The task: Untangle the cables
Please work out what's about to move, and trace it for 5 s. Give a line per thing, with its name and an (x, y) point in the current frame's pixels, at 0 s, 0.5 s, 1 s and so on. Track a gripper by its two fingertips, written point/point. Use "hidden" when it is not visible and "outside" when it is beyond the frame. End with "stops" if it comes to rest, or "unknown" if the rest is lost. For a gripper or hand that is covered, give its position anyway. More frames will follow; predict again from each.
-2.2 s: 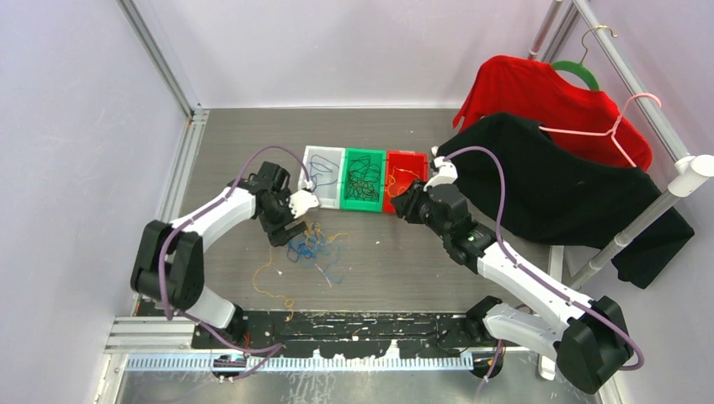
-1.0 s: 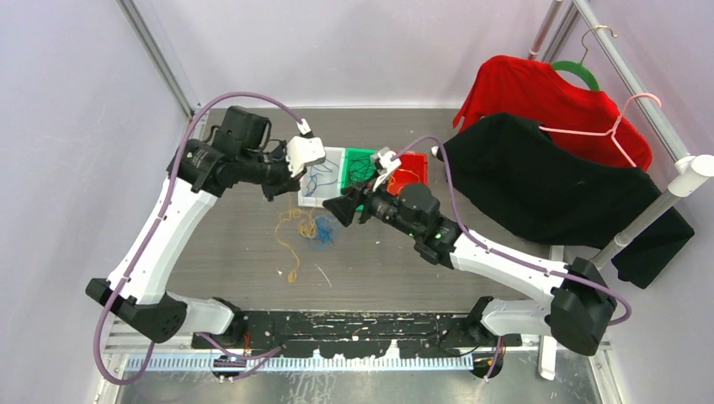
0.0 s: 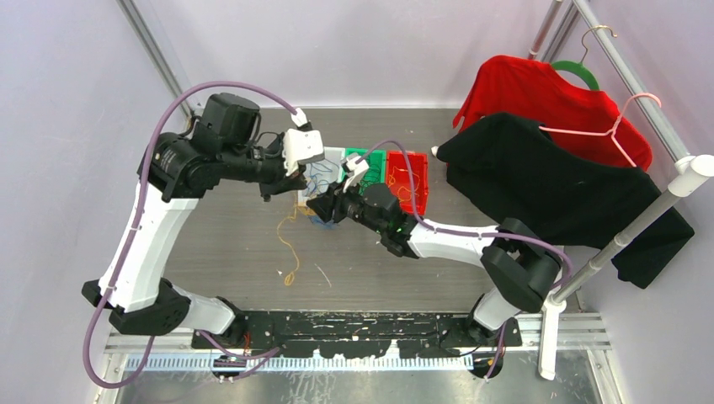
long orange cable: (290, 241) (286, 214) (292, 159) (292, 190) (292, 222) (291, 224) (345, 172) (396, 180) (402, 178) (400, 183) (400, 185)
curly orange cable: (307, 211) (317, 231) stops
knotted blue cable: (324, 221) (335, 231) stops
robot's left gripper: (307, 184)/(307, 185) (299, 158)/(299, 159) (284, 126)/(284, 127) (298, 162)/(298, 163) (304, 173)/(304, 174) (310, 170)/(310, 171) (297, 139)/(313, 178) (281, 132)/(304, 169) (279, 136)/(302, 173) stops
robot's right gripper: (308, 201)/(317, 196) (319, 218)/(326, 215) (327, 226)/(338, 221) (338, 199)/(358, 175) (304, 210)/(320, 185) (286, 188)/(298, 175) (320, 165)/(320, 165) (397, 165)/(397, 165) (416, 144)/(417, 144) (411, 138)/(412, 138) (396, 163)/(396, 163)

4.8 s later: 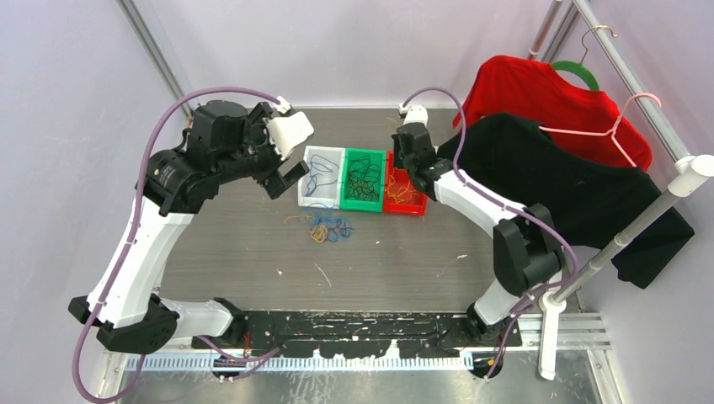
robot's left gripper: (275, 137)/(298, 175) (273, 138)/(297, 175) (273, 138)/(297, 175) (273, 138)/(297, 175) (273, 138)/(297, 175) (272, 139)/(296, 176) (267, 140)/(291, 176) (269, 165)/(290, 194) stops
robot's right gripper: (399, 151)/(399, 151) (400, 173)/(403, 174) (397, 166)/(411, 170) (397, 145)/(410, 149) (401, 157)/(406, 158) (403, 168)/(404, 168) (403, 174)/(411, 176) (399, 144)/(413, 147) (399, 159)/(402, 159) (400, 166)/(405, 167) (398, 154)/(423, 157)

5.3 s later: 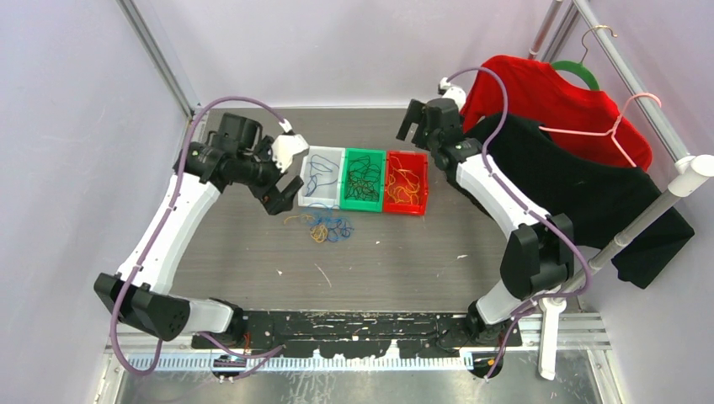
blue cable: (331, 227) (331, 227) (331, 227) (329, 223) (324, 218) (319, 208) (314, 192) (312, 179) (316, 172) (319, 164) (321, 161)
robot's left gripper: (273, 179)/(292, 206) (295, 200)/(307, 214) (302, 208)/(313, 214) (313, 205)/(313, 206) (310, 186)/(310, 186) (314, 193)/(314, 194) (314, 161)/(314, 161) (306, 117)/(306, 118) (281, 65)/(282, 66) (301, 115)/(302, 115) (315, 130)/(315, 131)
robot's right gripper: (403, 129)/(434, 138) (388, 169)/(408, 173) (378, 190)/(391, 189) (369, 188)/(389, 186) (320, 205)/(341, 192) (317, 191)/(339, 180) (304, 189)/(324, 181) (314, 210)/(330, 205) (316, 214)/(330, 211) (332, 206)/(347, 204) (367, 200)/(384, 200)

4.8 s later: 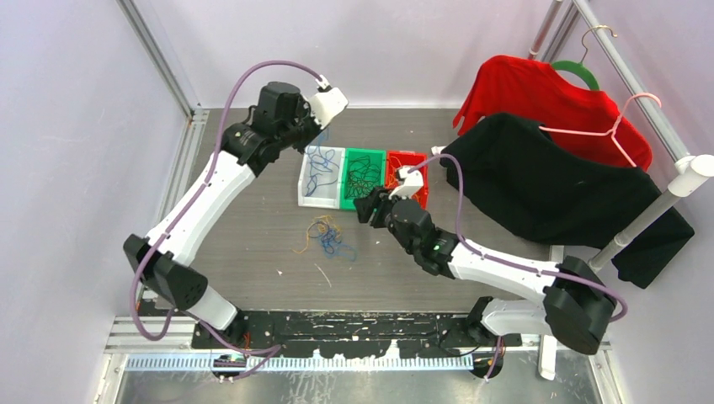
blue cable: (321, 160) (322, 165) (322, 170) stops
robot's left gripper: (312, 128)/(312, 129) (320, 148)/(320, 149) (318, 163)/(324, 173) (311, 133)/(328, 157) (323, 220)/(329, 238) (299, 226)/(311, 241) (298, 225)/(298, 226) (294, 211)/(301, 218) (298, 230)/(305, 235) (287, 227)/(292, 233) (286, 219)/(287, 221)
robot's right gripper: (355, 200)/(372, 199) (379, 195)/(396, 197) (382, 196)/(398, 197) (377, 194)/(394, 195) (356, 222)/(369, 221) (346, 241)/(359, 241) (365, 222)/(374, 223) (363, 215)/(372, 216) (368, 212)/(378, 212) (369, 214)/(378, 215) (372, 217)/(381, 218)

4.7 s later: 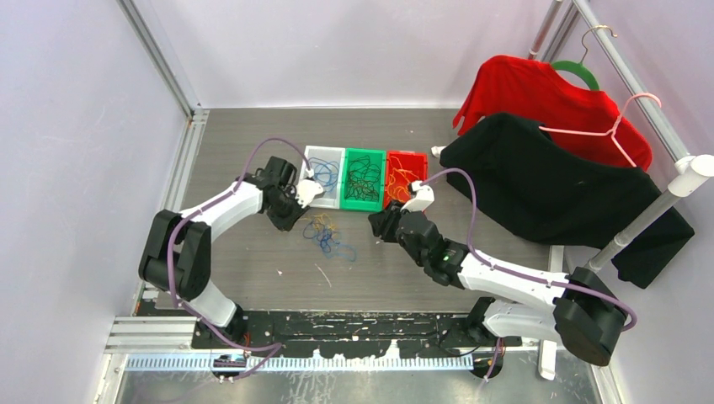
curly orange cable: (319, 225) (315, 225) (315, 225) (315, 225) (315, 225) (315, 225) (316, 220) (318, 210) (323, 206) (320, 201) (317, 197)
robot's left gripper: (287, 224)/(290, 228) (287, 219)/(291, 224) (299, 217)/(302, 221) (299, 219)/(302, 223) (296, 213)/(302, 224) (298, 222)/(301, 228) (300, 218)/(302, 221) (303, 211)/(303, 212) (313, 197)/(314, 198) (310, 201)/(311, 203) (313, 192)/(313, 193)
robot's right gripper: (370, 216)/(379, 217) (373, 217)/(381, 218) (373, 216)/(382, 217) (374, 217)/(382, 218) (374, 218)/(384, 219) (374, 219)/(383, 220) (374, 219)/(383, 221) (369, 217)/(385, 219) (332, 193)/(351, 186) (319, 210)/(332, 198) (312, 198)/(326, 189)

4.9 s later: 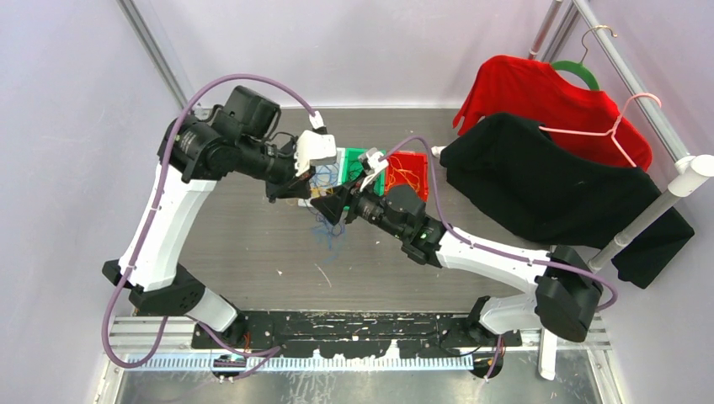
curly orange cable: (317, 196) (319, 202) (320, 197) (318, 191) (317, 188) (318, 156) (320, 101) (320, 149) (321, 215) (340, 206) (365, 195)
knotted blue cable: (327, 232) (321, 243) (320, 235) (318, 231) (318, 238) (320, 244) (323, 251) (328, 252) stops
robot's left gripper: (311, 195)/(311, 196) (310, 185)/(310, 186) (303, 169)/(303, 170) (304, 169)/(304, 170) (304, 168)/(304, 169) (300, 125)/(301, 126) (285, 83)/(286, 84) (303, 142)/(304, 143) (310, 196)/(310, 197) (312, 204)/(312, 224) (299, 163)/(314, 203)
robot's right gripper: (312, 199)/(326, 190) (306, 219)/(318, 210) (320, 234)/(333, 228) (315, 219)/(332, 207) (313, 214)/(316, 211) (321, 228)/(321, 228) (326, 243)/(326, 243) (317, 228)/(338, 213) (322, 219)/(343, 192) (326, 209)/(327, 209) (365, 195)/(366, 195)

